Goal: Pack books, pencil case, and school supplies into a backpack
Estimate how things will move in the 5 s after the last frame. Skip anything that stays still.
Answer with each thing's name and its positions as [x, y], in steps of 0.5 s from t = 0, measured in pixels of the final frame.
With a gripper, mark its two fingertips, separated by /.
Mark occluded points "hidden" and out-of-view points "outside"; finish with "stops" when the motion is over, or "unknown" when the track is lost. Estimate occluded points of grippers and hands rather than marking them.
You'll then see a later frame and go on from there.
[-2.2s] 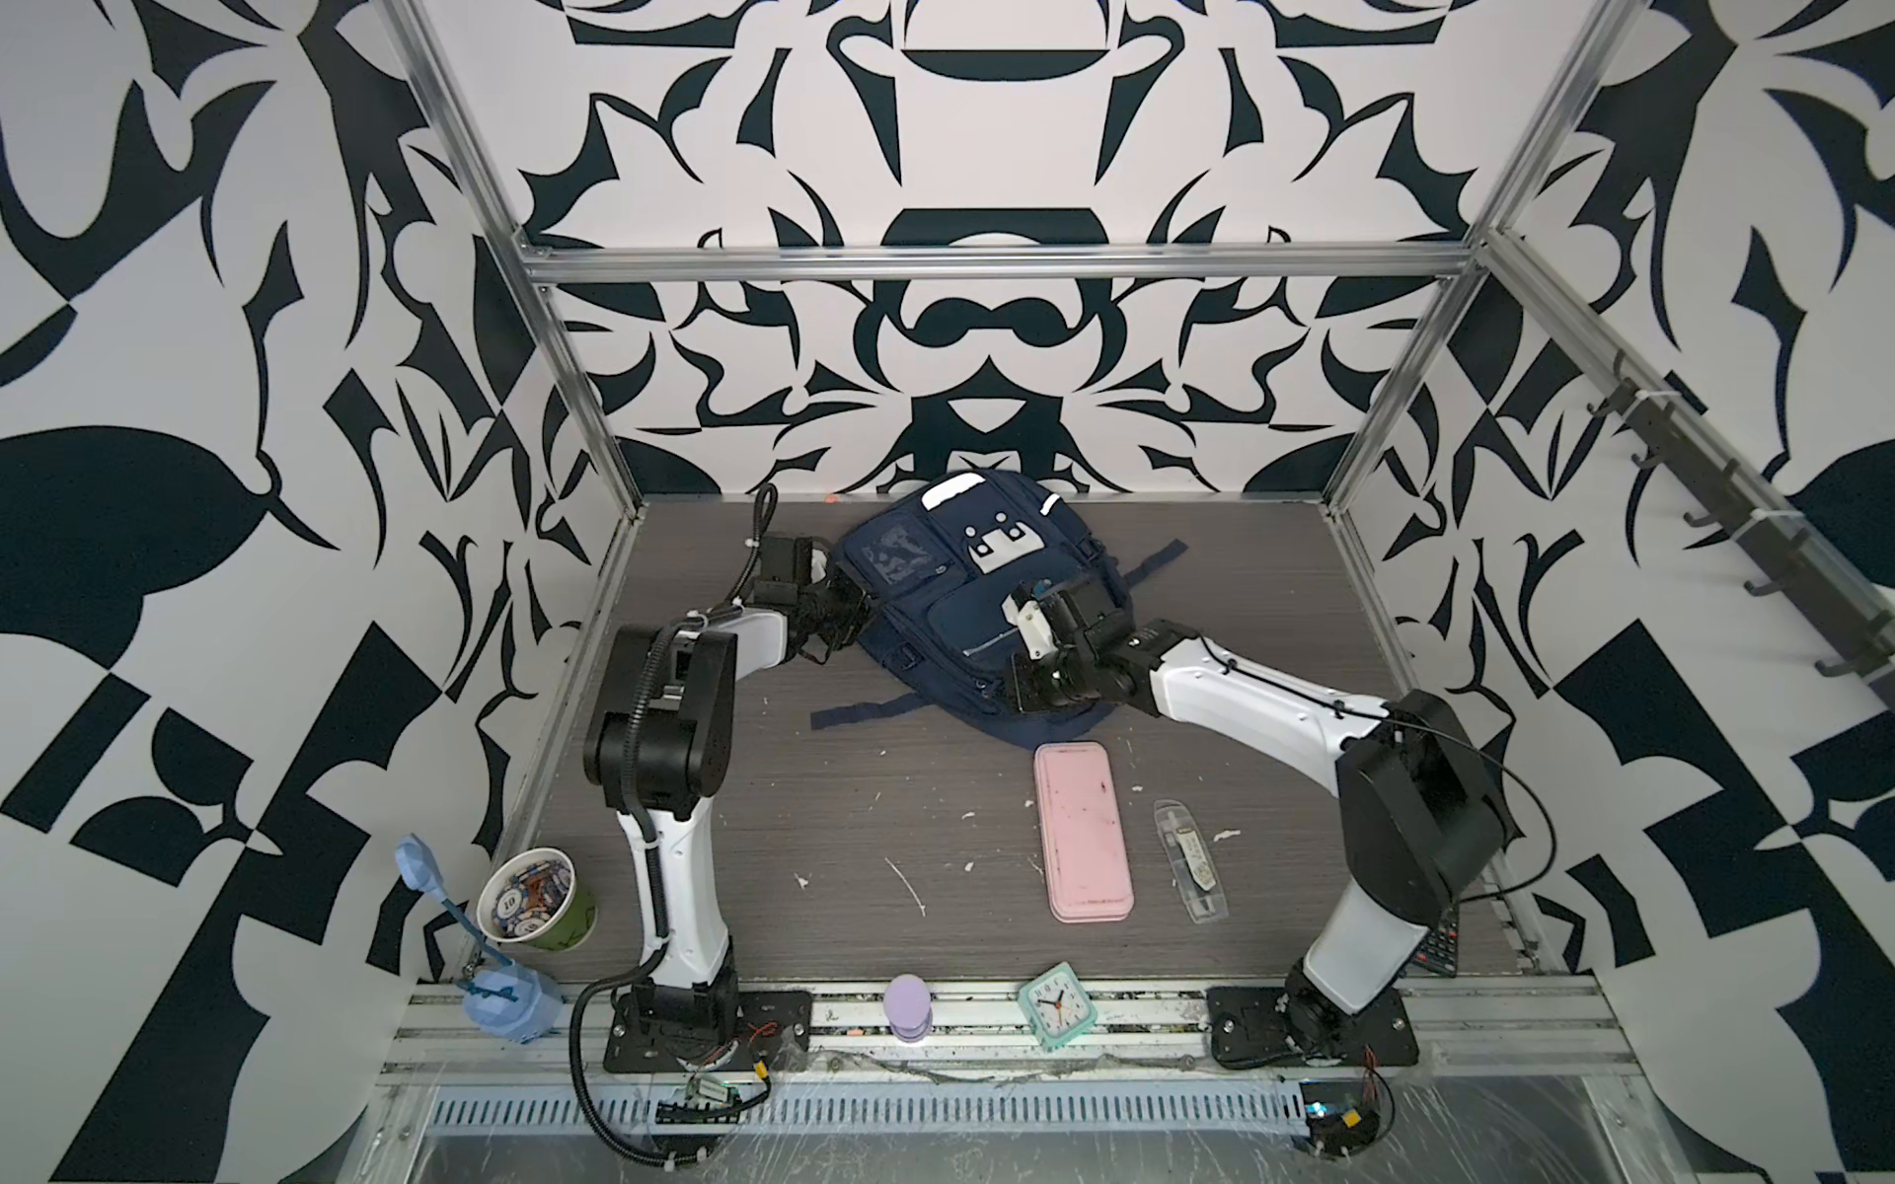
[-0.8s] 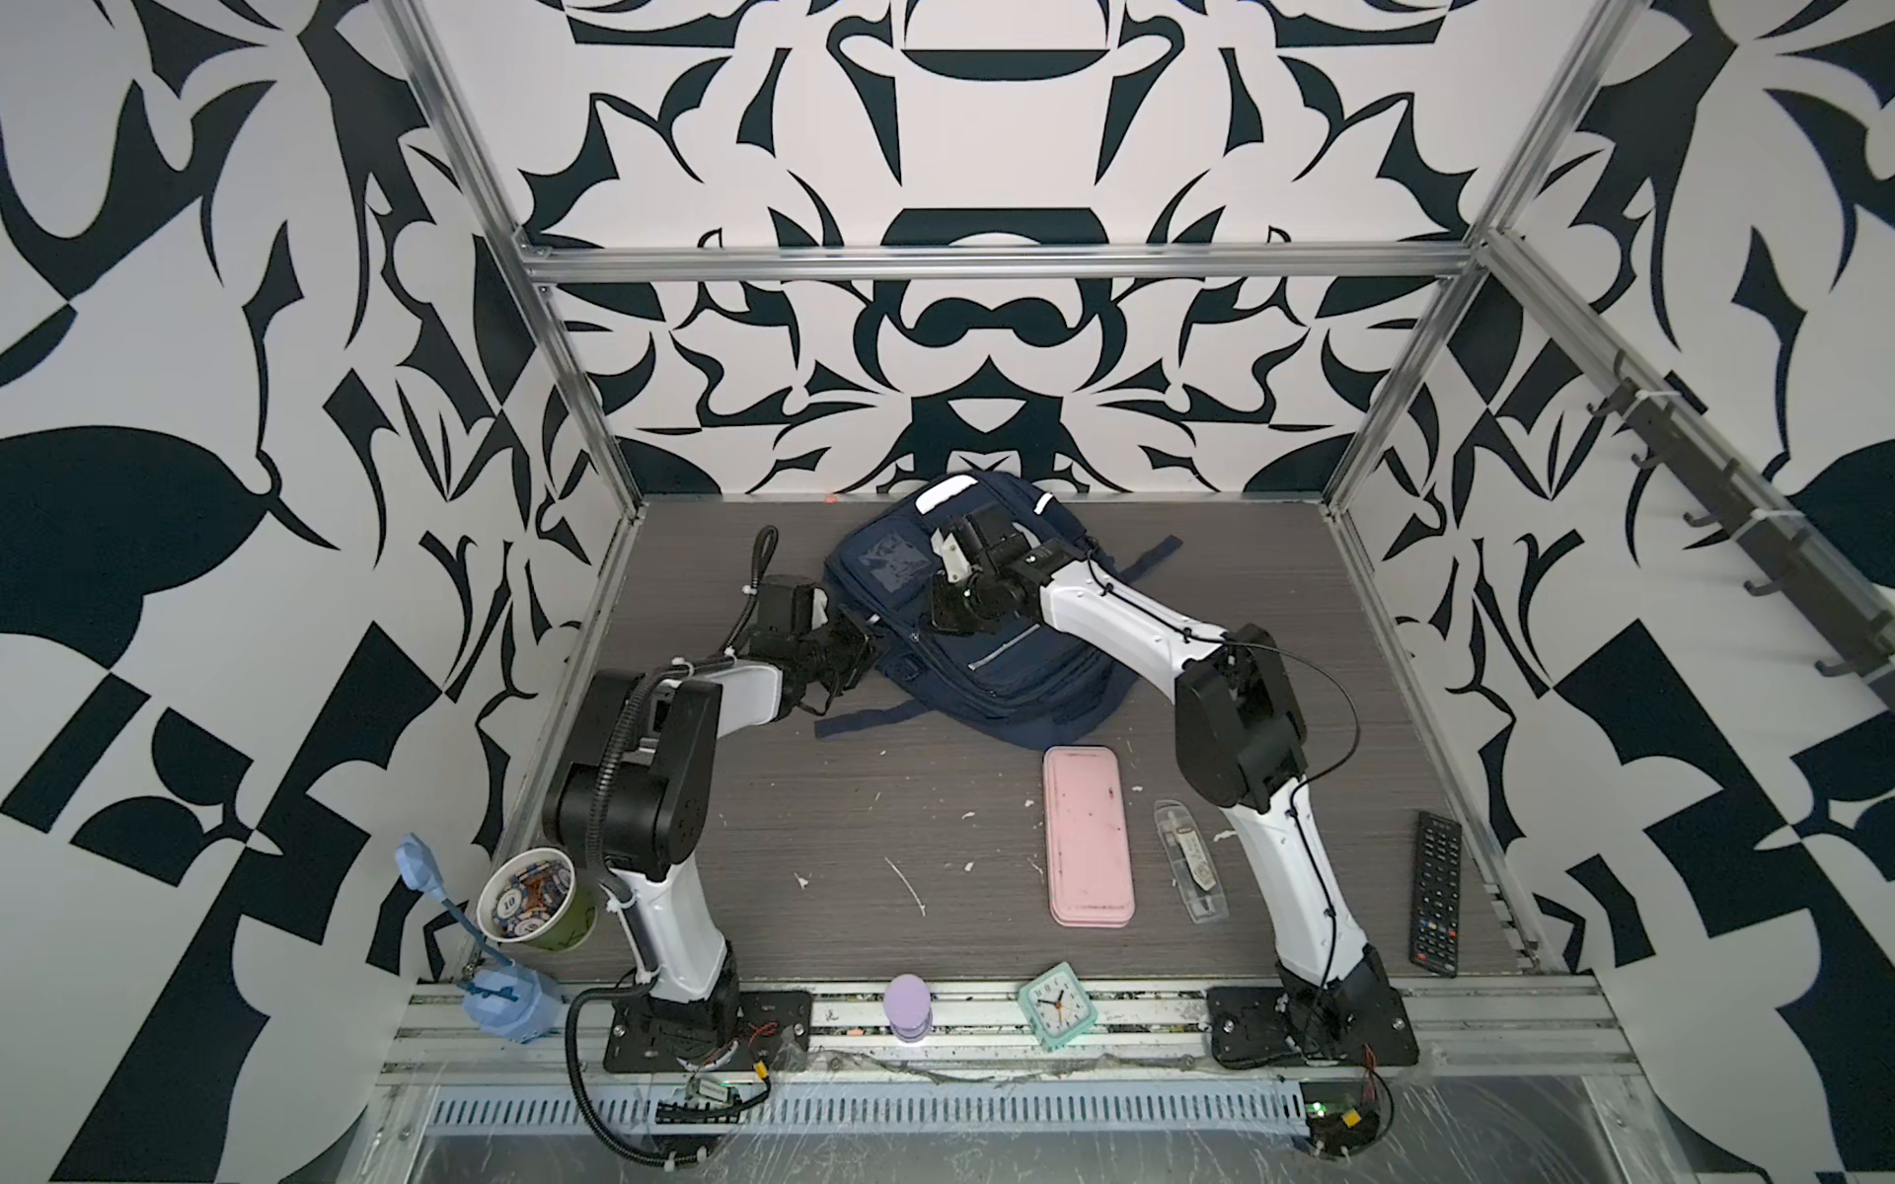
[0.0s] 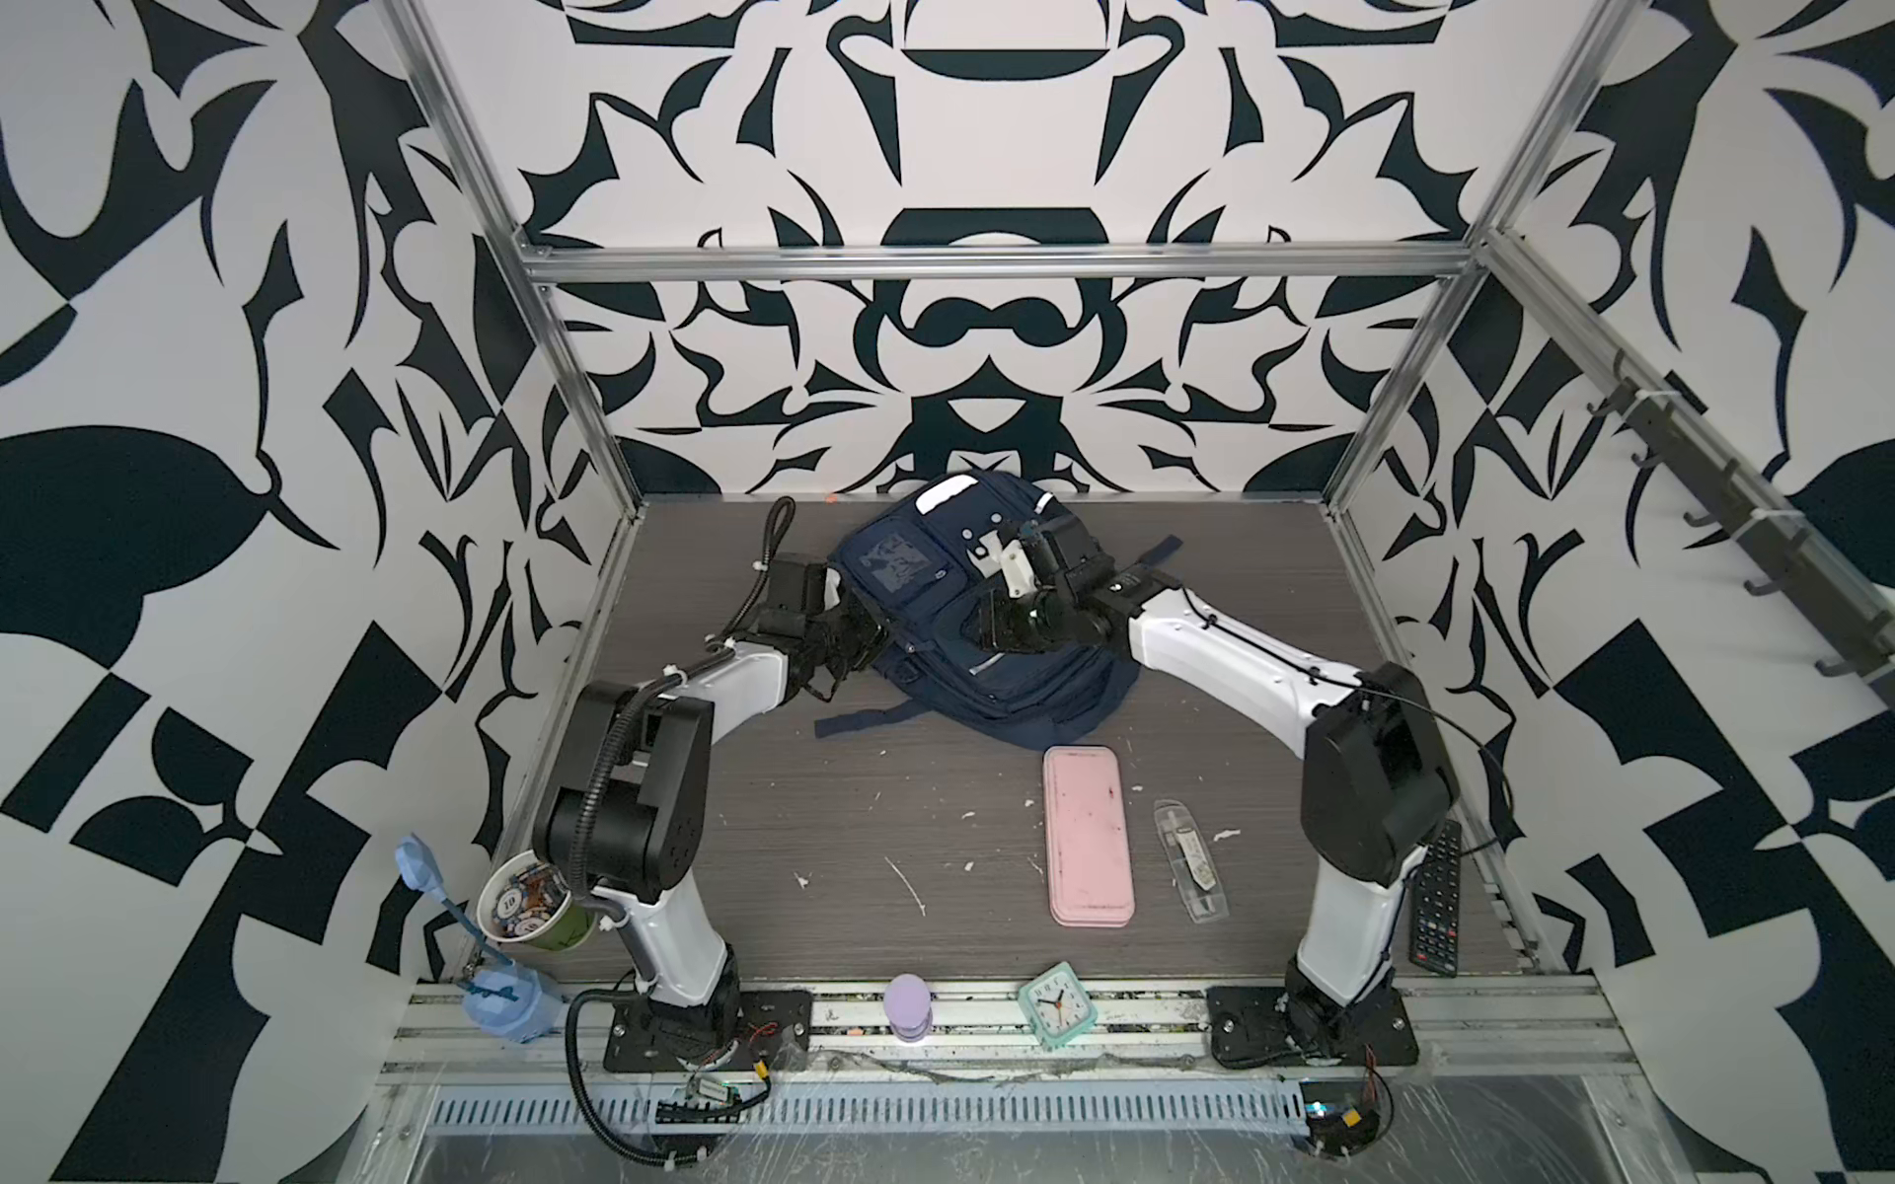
left gripper: [885, 630]/[882, 642] [959, 633]/[953, 654] [1024, 721]/[1018, 740] [1059, 807]/[1051, 822] [1054, 829]/[1048, 841] [1054, 829]/[1048, 841] [1054, 829]/[1048, 841] [1051, 829]/[1045, 841] [1047, 832]/[1041, 844] [1045, 835]/[1039, 847] [1038, 807]/[1031, 823]
right gripper: [983, 630]/[992, 648] [1048, 669]/[1057, 690] [1081, 749]/[1088, 771] [1091, 811]/[1102, 829] [1086, 823]/[1102, 841] [1084, 823]/[1104, 841] [1084, 823]/[1107, 844] [1087, 823]/[1110, 844] [1081, 823]/[1107, 842] [1078, 823]/[1104, 841] [1087, 801]/[1111, 821]

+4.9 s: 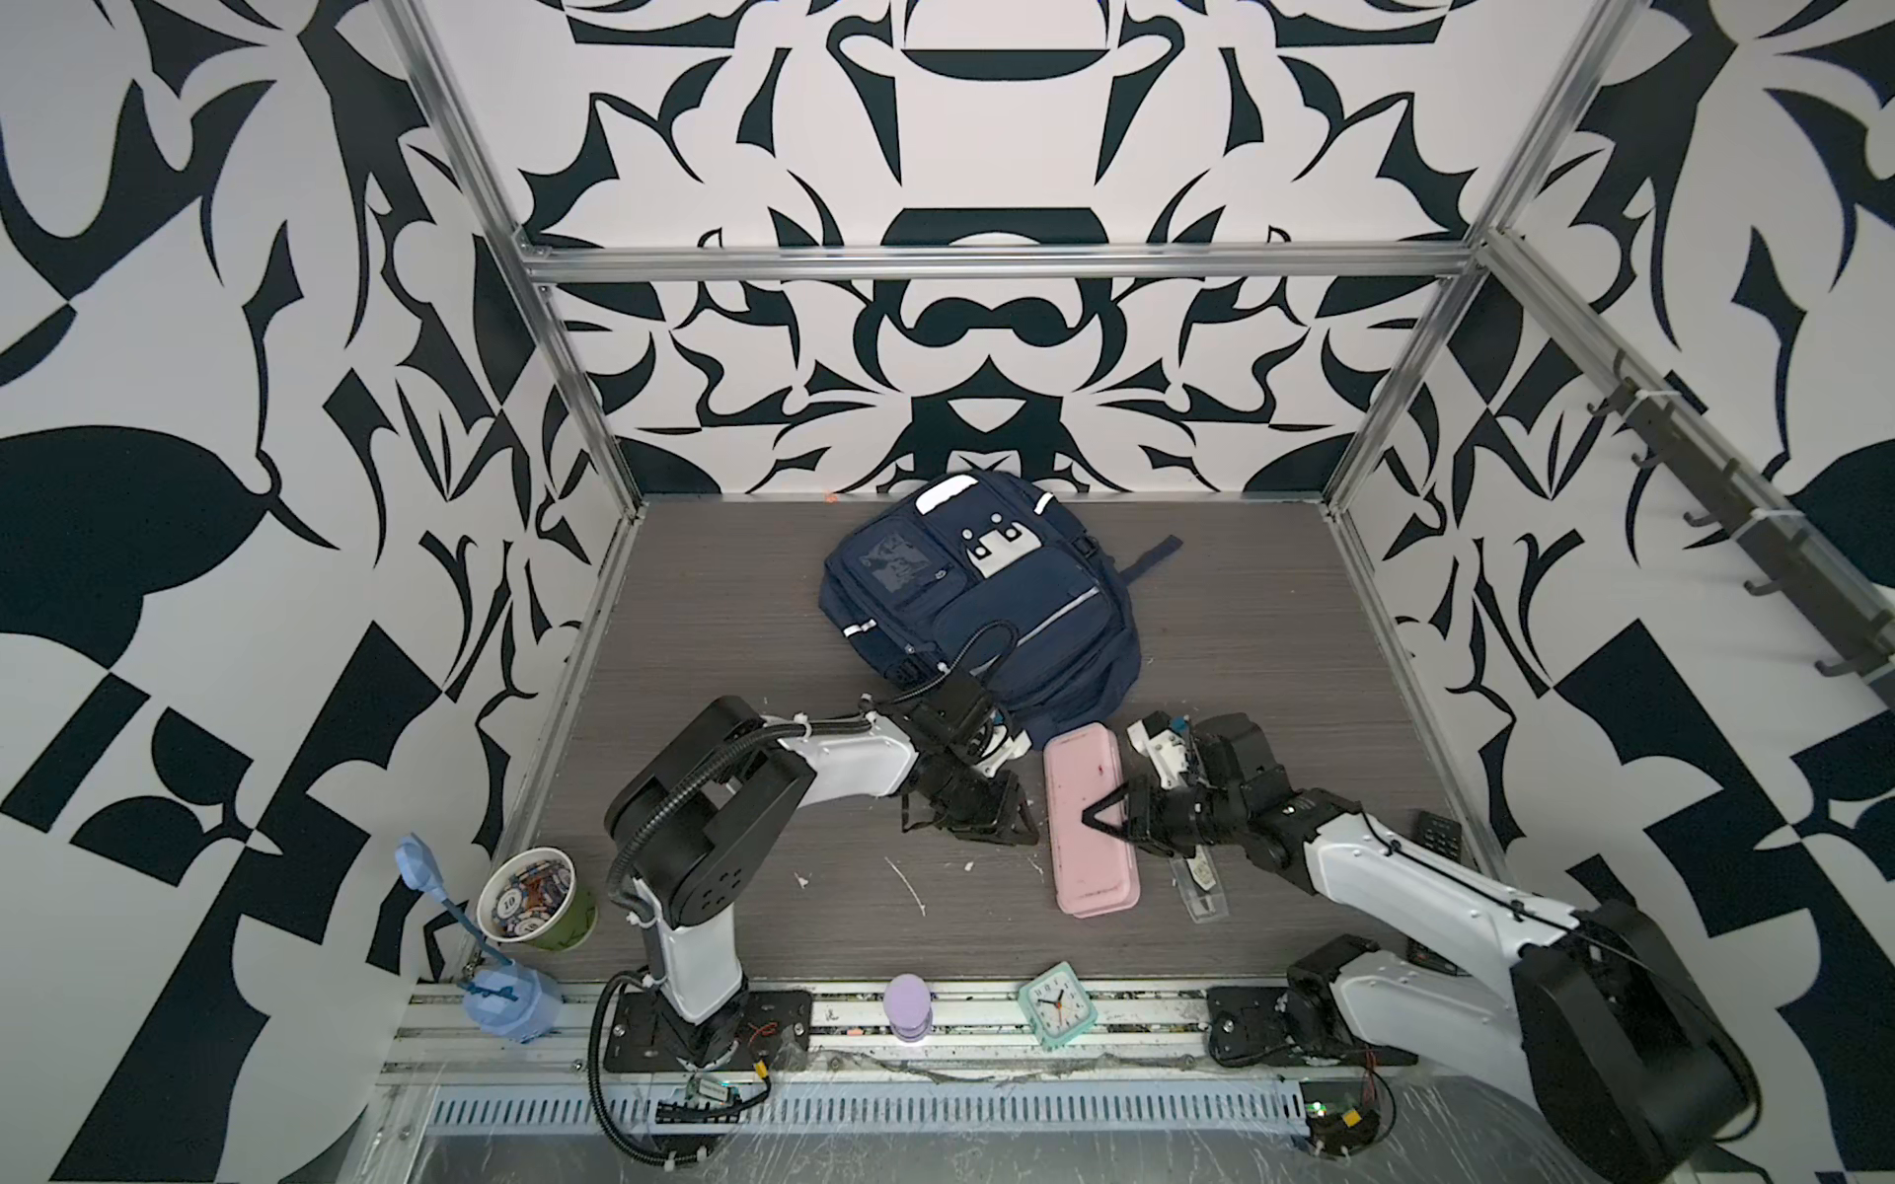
pink pencil case: [1090, 820] [1122, 751] [1148, 691] [1155, 673] [1154, 675] [1148, 660] [1103, 620] hidden hidden hidden hidden
left gripper: [1039, 829]/[1033, 844] [1032, 720]/[1021, 740] [1033, 677]/[1012, 693] [1055, 694]/[1035, 706] [1053, 674]/[1039, 683] [1030, 596]/[1020, 603] [1025, 560]/[1016, 568] stops
right gripper: [1081, 814]/[1104, 835] [1113, 747]/[1136, 766] [1139, 684]/[1159, 705] [1148, 664]/[1167, 685] [1145, 666]/[1165, 687] [1142, 653]/[1160, 672] [1097, 614]/[1115, 632] [1055, 588]/[1071, 606] [1043, 564]/[1056, 582] [1040, 549]/[1052, 570] [1063, 574]/[1075, 601]

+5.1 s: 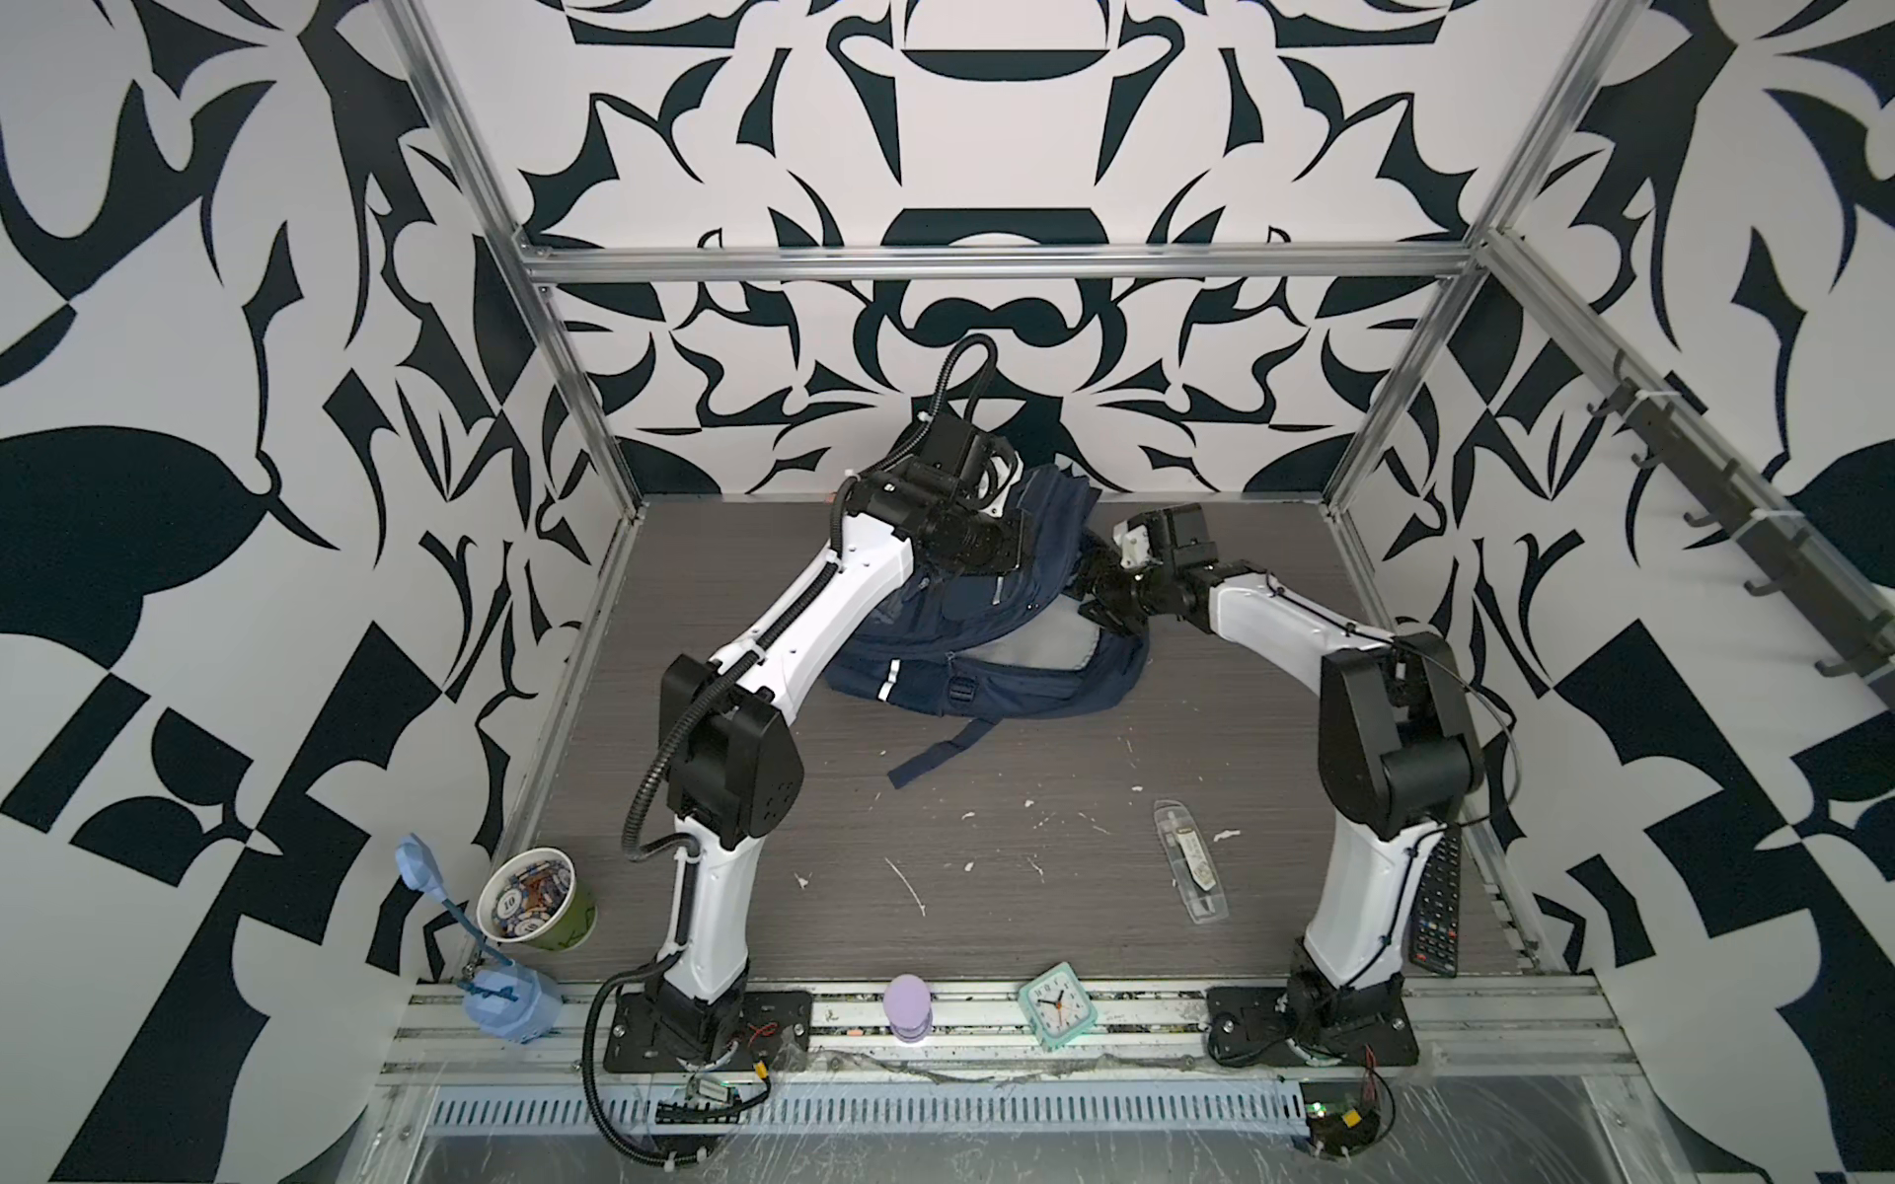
left gripper: [1016, 559]/[1007, 568] [1054, 604]/[1036, 613] [1000, 619]/[986, 632] [946, 633]/[935, 652] [914, 649]/[905, 667] [910, 658]/[901, 672] [912, 674]/[906, 683] stops
right gripper: [1069, 580]/[1081, 610] [1125, 610]/[1134, 630] [1065, 649]/[1074, 670] [1004, 689]/[1013, 709] [964, 698]/[973, 718] [949, 697]/[957, 713] [953, 704]/[959, 713] [953, 704]/[959, 713] [958, 704]/[964, 713] [969, 704]/[975, 713] [976, 707]/[982, 713]

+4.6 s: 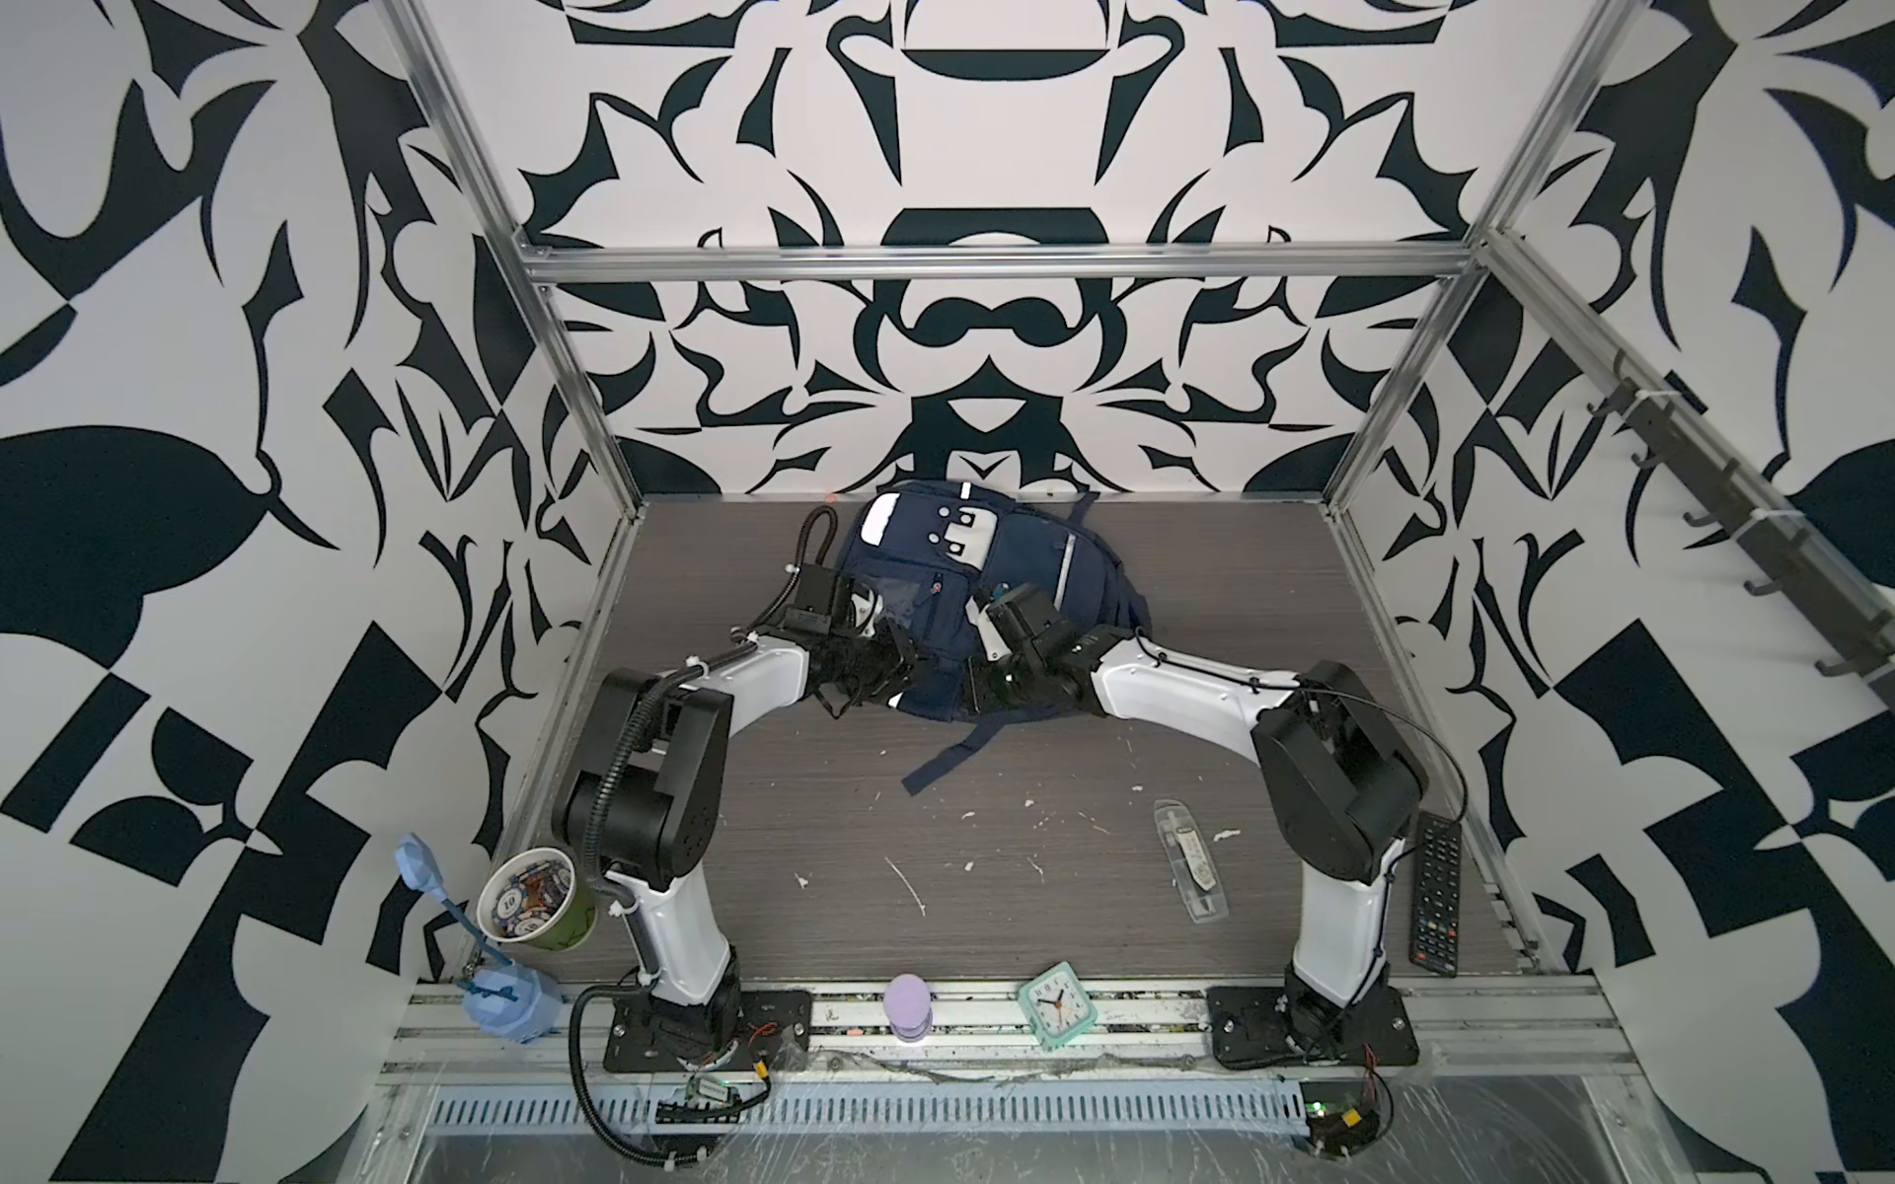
left gripper: [921, 669]/[915, 678] [921, 678]/[915, 687] [933, 678]/[927, 687] [913, 669]/[908, 678] [888, 655]/[882, 664] [874, 624]/[869, 633] [881, 599]/[877, 609] [903, 666]/[897, 678] [903, 665]/[897, 674] [879, 654]/[873, 663] [873, 624]/[868, 634]
right gripper: [971, 704]/[977, 713] [977, 707]/[983, 713] [977, 712]/[983, 718] [1001, 715]/[1007, 721] [1032, 713]/[1038, 719] [1049, 704]/[1055, 710] [987, 714]/[993, 720] [947, 704]/[953, 710] [963, 703]/[969, 709] [1010, 699]/[1016, 704] [1022, 698]/[1027, 704]

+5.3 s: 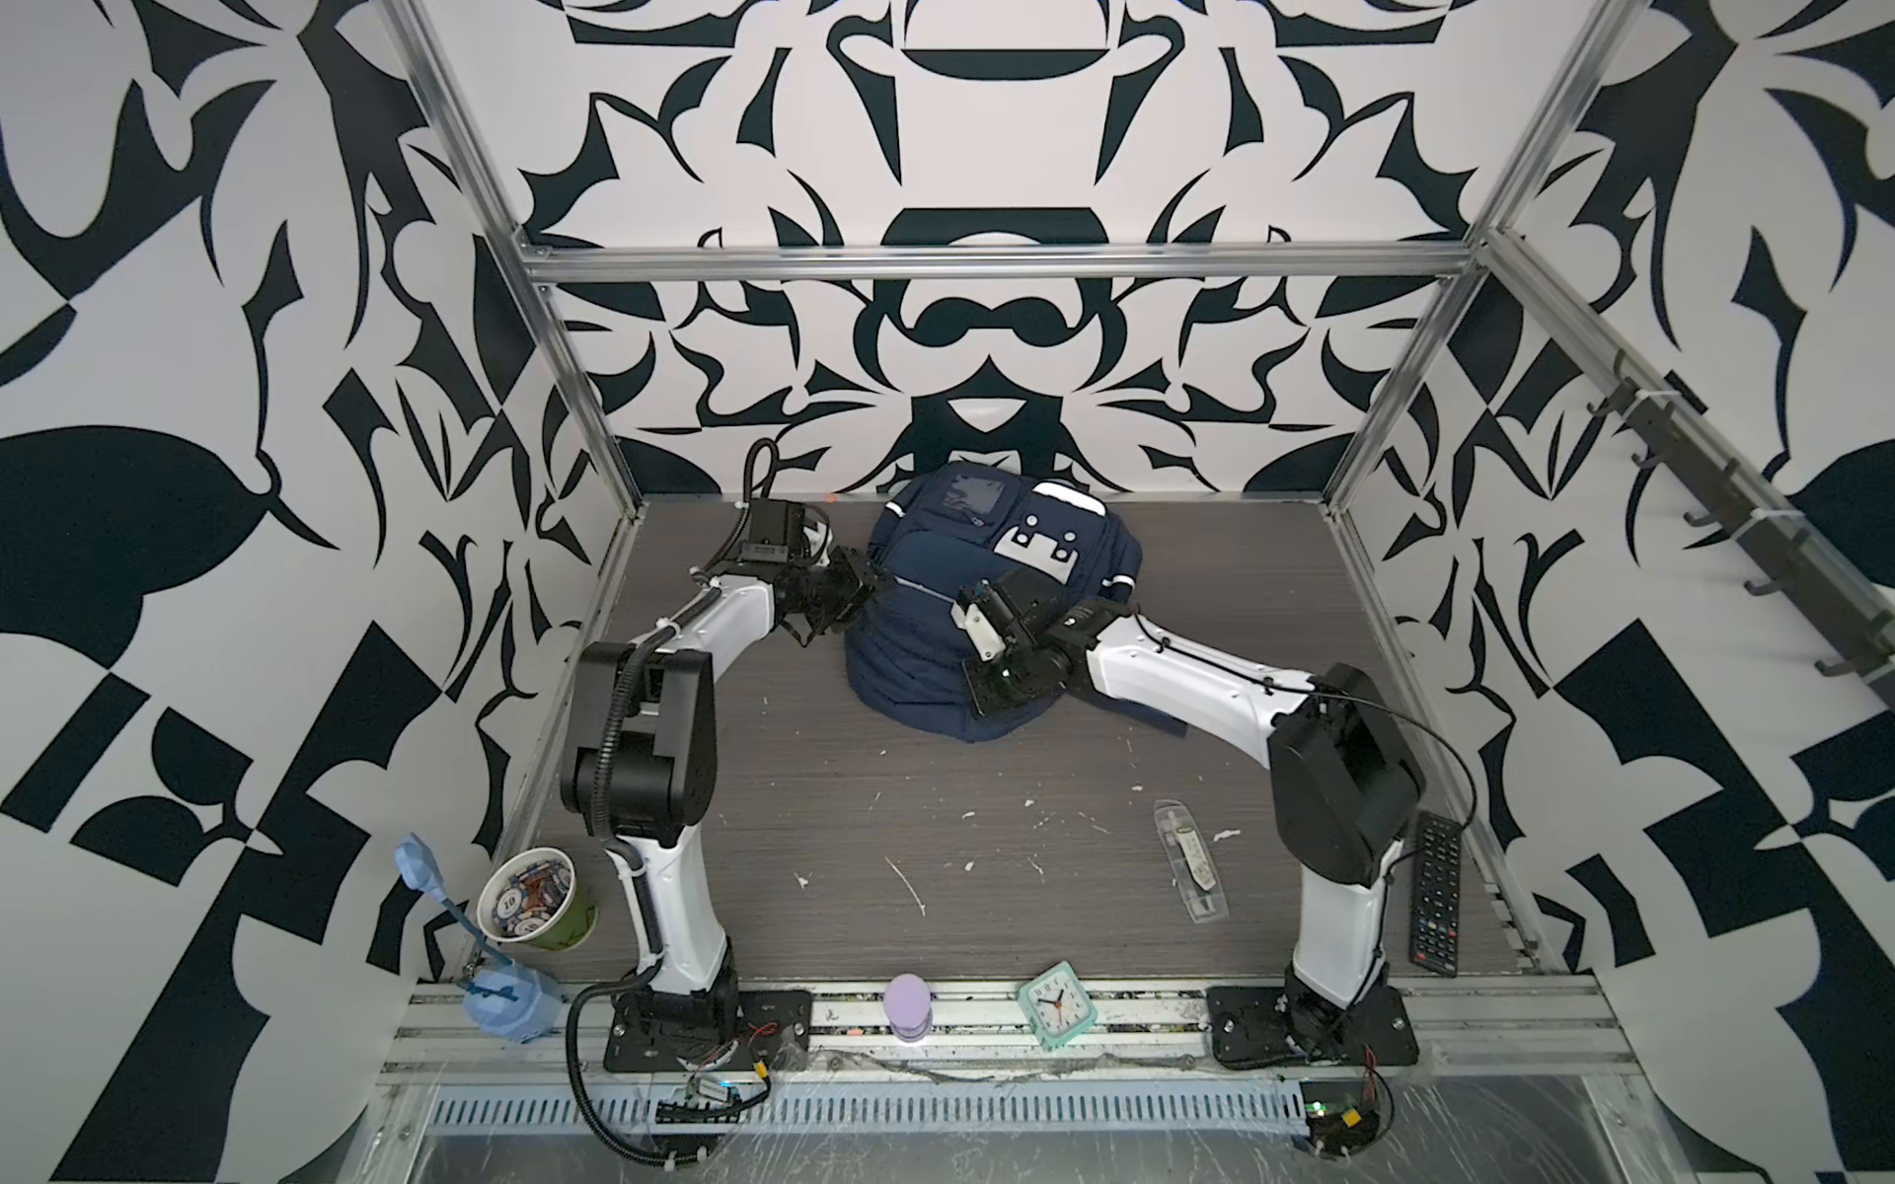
left gripper: [876, 583]/[873, 595] [882, 625]/[873, 648] [922, 653]/[916, 665] [910, 648]/[905, 657] [892, 628]/[886, 636] [877, 625]/[871, 633] [879, 636]/[873, 645] [889, 644]/[883, 653] [898, 652]/[892, 661] stops
right gripper: [977, 710]/[983, 716] [951, 696]/[956, 702] [959, 696]/[964, 702] [1014, 700]/[1020, 706] [1036, 696]/[1042, 702] [1003, 698]/[1008, 704] [999, 687]/[1005, 695] [1029, 662]/[1037, 674] [1053, 642]/[1062, 657] stops

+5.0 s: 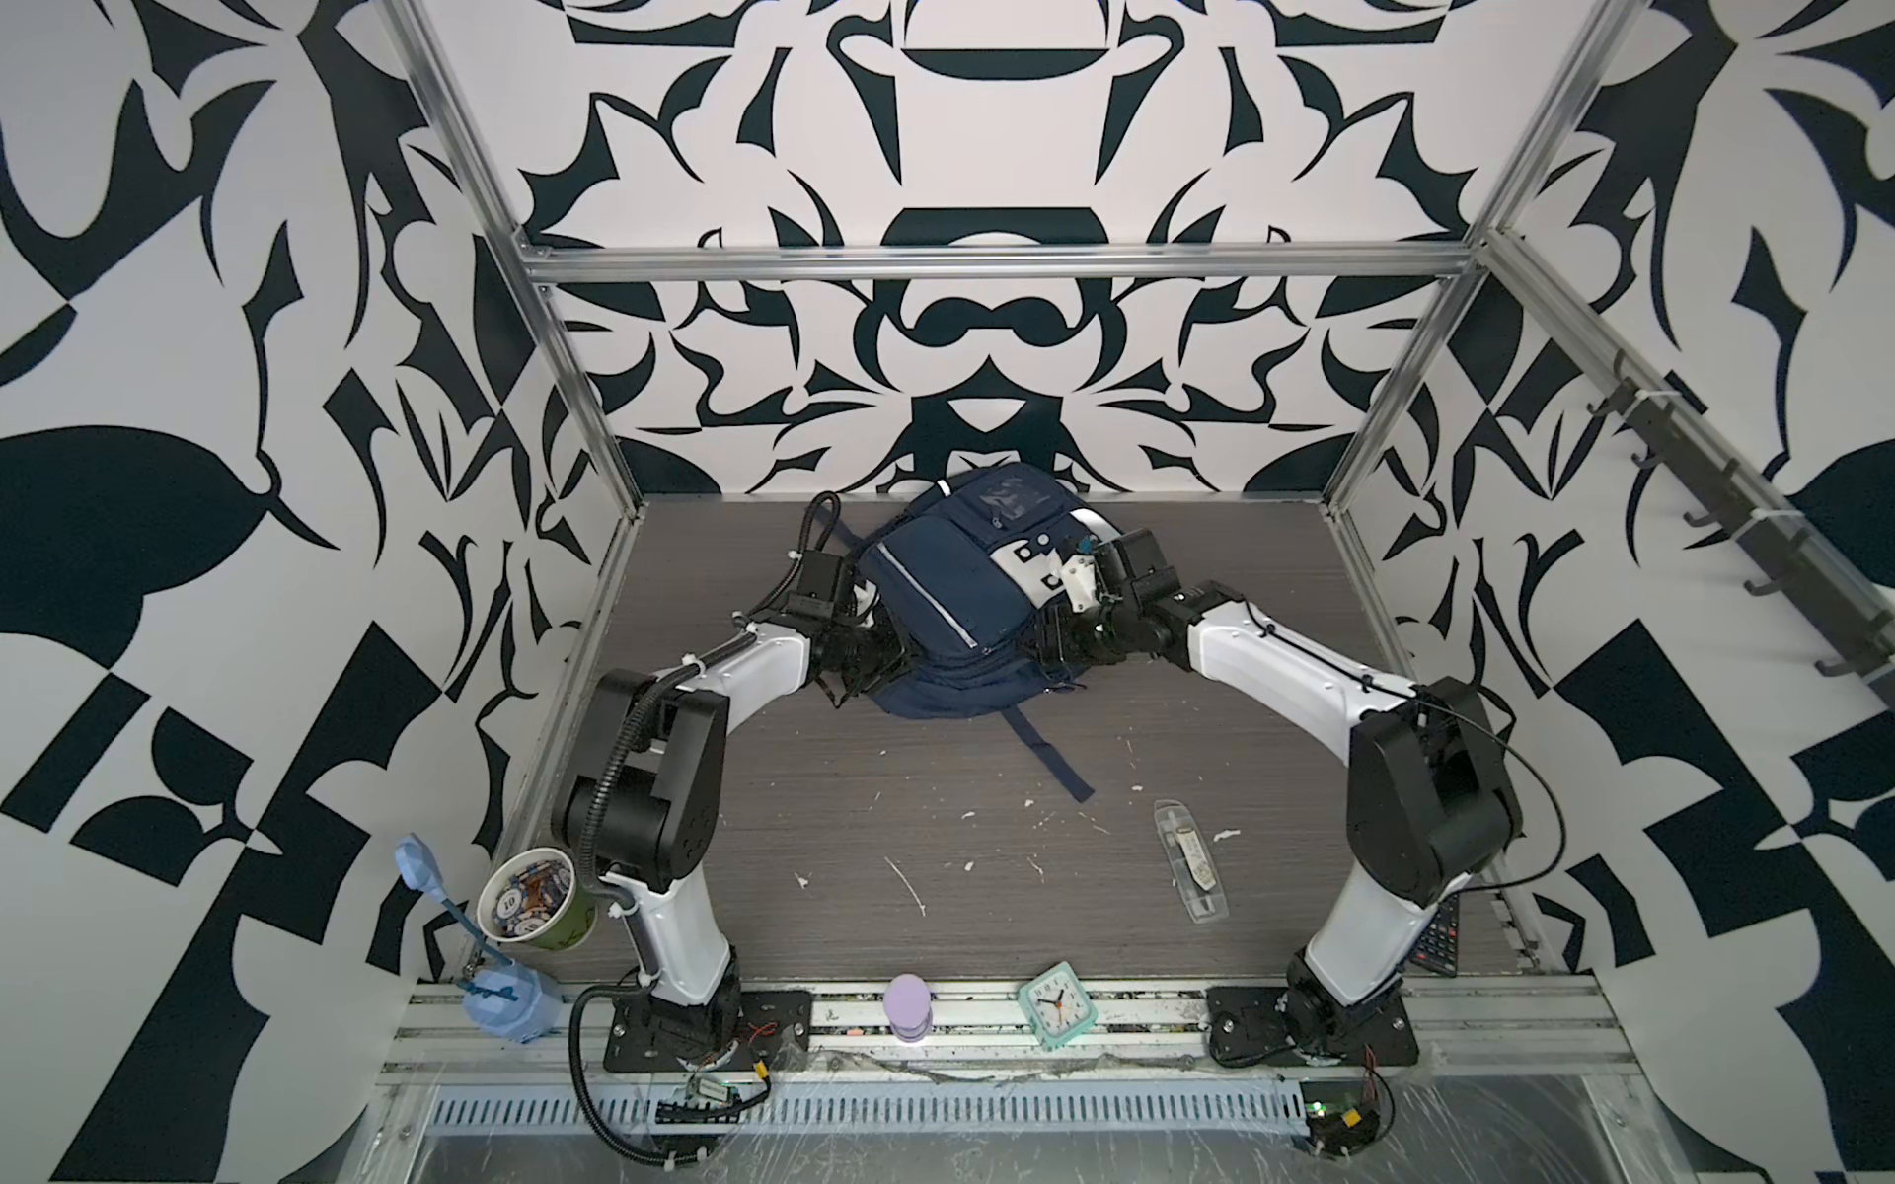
right gripper: [1039, 639]/[1048, 660] [992, 633]/[1010, 654] [980, 636]/[1001, 657] [975, 629]/[993, 650] [979, 632]/[997, 653] [980, 633]/[998, 654] [983, 651]/[999, 675] [986, 671]/[1001, 697] [987, 683]/[999, 701] [989, 694]/[998, 706] [990, 703]/[999, 710]

